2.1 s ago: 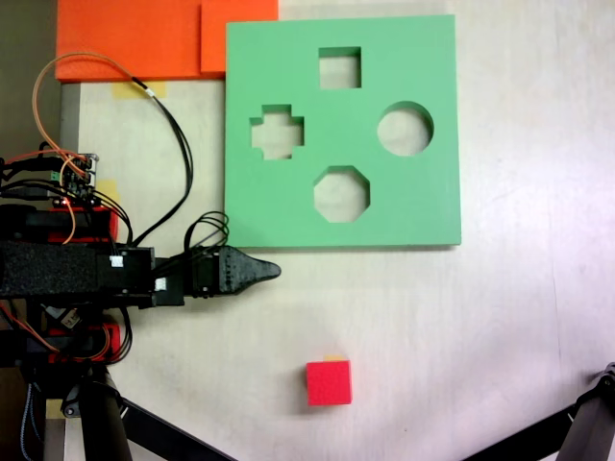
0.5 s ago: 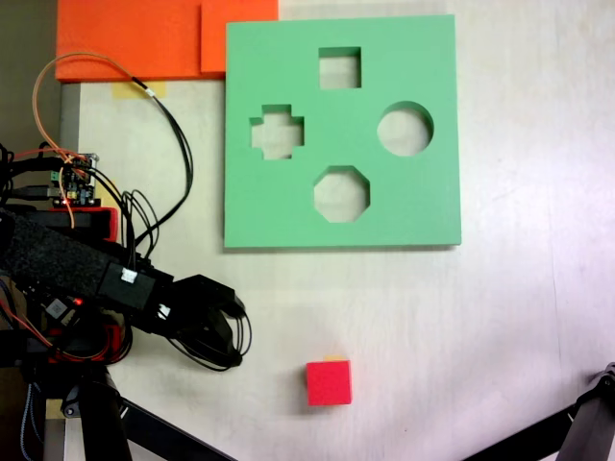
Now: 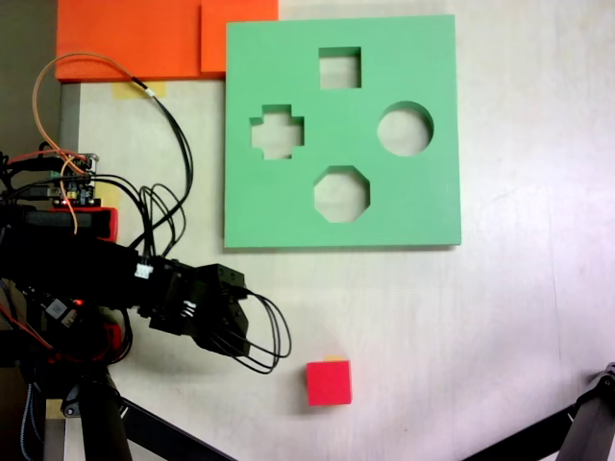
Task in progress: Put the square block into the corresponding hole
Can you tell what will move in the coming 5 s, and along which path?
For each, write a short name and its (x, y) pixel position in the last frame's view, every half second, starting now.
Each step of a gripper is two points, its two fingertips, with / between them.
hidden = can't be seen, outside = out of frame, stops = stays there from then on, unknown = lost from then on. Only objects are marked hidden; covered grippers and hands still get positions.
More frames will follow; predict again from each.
red square block: (329, 382) (329, 382) hidden hidden (328, 365) (328, 358) (332, 333) (317, 195) (327, 87) (320, 81) (322, 75)
black robot gripper: (234, 301)/(234, 351) (315, 325)/(315, 399) (320, 333)/(318, 400) (324, 341)/(320, 401) (327, 344)/(324, 386) (327, 338)/(324, 381) (329, 309)/(325, 357) (307, 166)/(303, 216) (315, 61)/(309, 109) (313, 53)/(305, 99) (315, 49)/(308, 95)

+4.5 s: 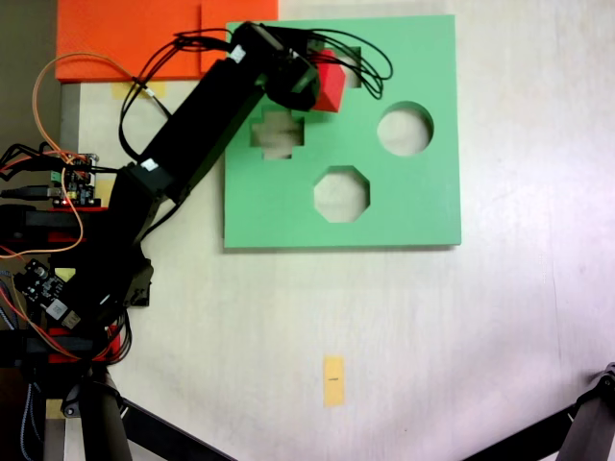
red square block: (320, 81) (322, 75) (324, 70) (337, 60) (337, 58) (338, 61) stops
black robot gripper: (313, 53)/(305, 99) (315, 49)/(308, 95) (316, 45)/(311, 91) (326, 36)/(322, 82) (326, 35)/(322, 81) (328, 39)/(325, 87) (326, 39)/(326, 101) (324, 40)/(328, 115) (321, 85)/(332, 162) (317, 196)/(340, 257) (311, 284)/(341, 329)

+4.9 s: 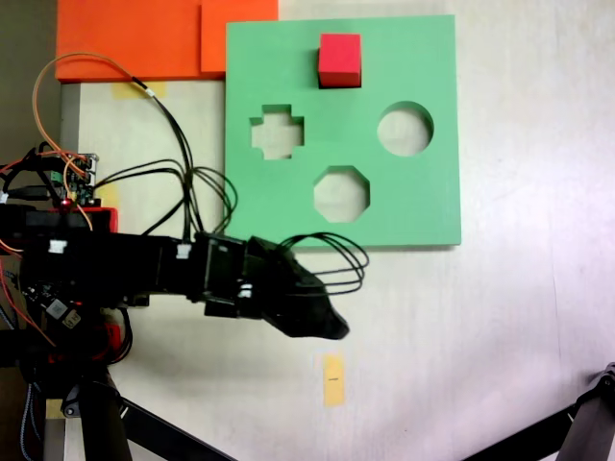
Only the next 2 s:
black robot gripper: (314, 284)/(347, 332) (299, 285)/(319, 313) (284, 286)/(292, 295) (278, 287)/(281, 288) (278, 287)/(281, 288)

